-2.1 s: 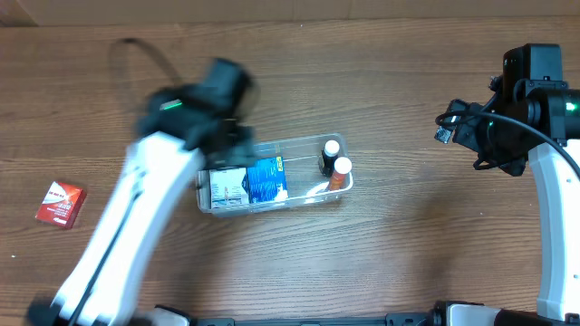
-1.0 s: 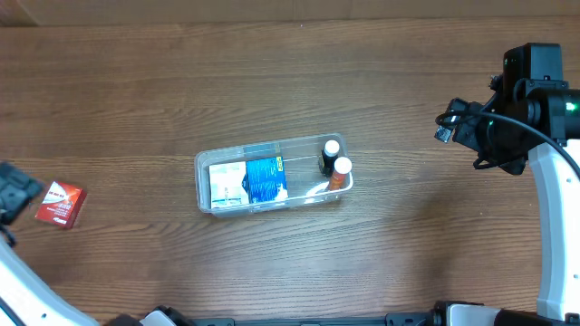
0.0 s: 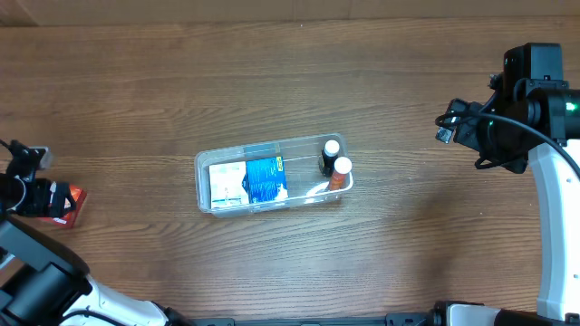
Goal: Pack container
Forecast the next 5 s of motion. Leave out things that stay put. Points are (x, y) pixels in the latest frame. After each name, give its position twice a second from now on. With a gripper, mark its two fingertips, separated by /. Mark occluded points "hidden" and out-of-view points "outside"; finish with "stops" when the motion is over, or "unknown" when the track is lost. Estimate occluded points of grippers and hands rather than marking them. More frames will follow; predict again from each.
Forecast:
small red box: (61, 204) (61, 204) (61, 204) (63, 205) (68, 208) (60, 200) (49, 190) (123, 164) (206, 154) (284, 164) (302, 173)
robot's left gripper: (36, 211)/(79, 210) (24, 208)/(69, 210) (52, 192)/(93, 198) (59, 205)/(100, 207) (62, 208)/(96, 207) (63, 208)/(92, 206) (45, 193)/(72, 187) (81, 136)/(111, 133) (214, 144)/(241, 145) (277, 151)/(302, 148) (293, 163)/(316, 160)

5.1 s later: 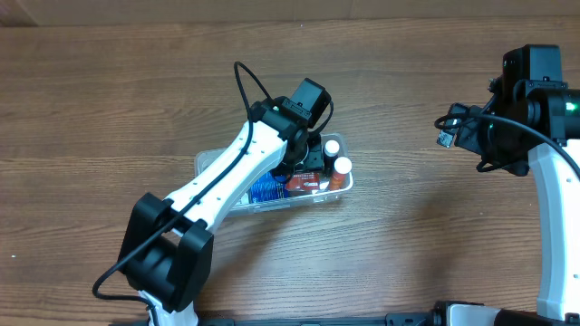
robot's left gripper: (294, 163)/(317, 160) (288, 164)/(327, 158) (267, 168)/(312, 165) (114, 142)/(165, 116) (80, 152)/(126, 122) (77, 175)/(132, 153) (107, 233)/(159, 213) (114, 245)/(165, 226) stops
robot's right gripper: (443, 137)/(494, 157) (443, 137)/(494, 157) (443, 134)/(494, 154) (413, 74)/(465, 84) (404, 66)/(455, 72) (424, 105)/(478, 113) (436, 185)/(490, 192) (435, 191)/(489, 199) (425, 191)/(476, 191) (413, 181)/(466, 170) (393, 192)/(441, 178)

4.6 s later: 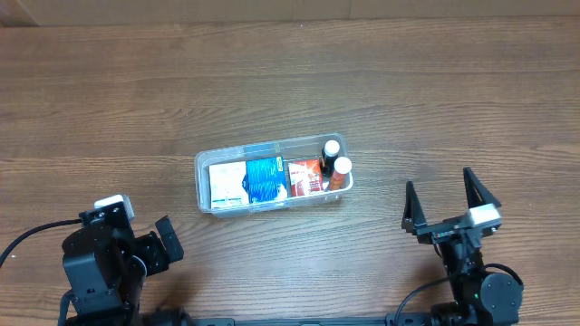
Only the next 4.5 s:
robot's left gripper: (114, 245)/(165, 226) (114, 245)/(165, 226) (114, 245)/(165, 226) (114, 246)/(165, 227) (132, 206)/(181, 197) (140, 192)/(192, 191) (145, 197)/(195, 194) stops
robot's right gripper: (409, 182)/(462, 169) (393, 192)/(440, 178) stops

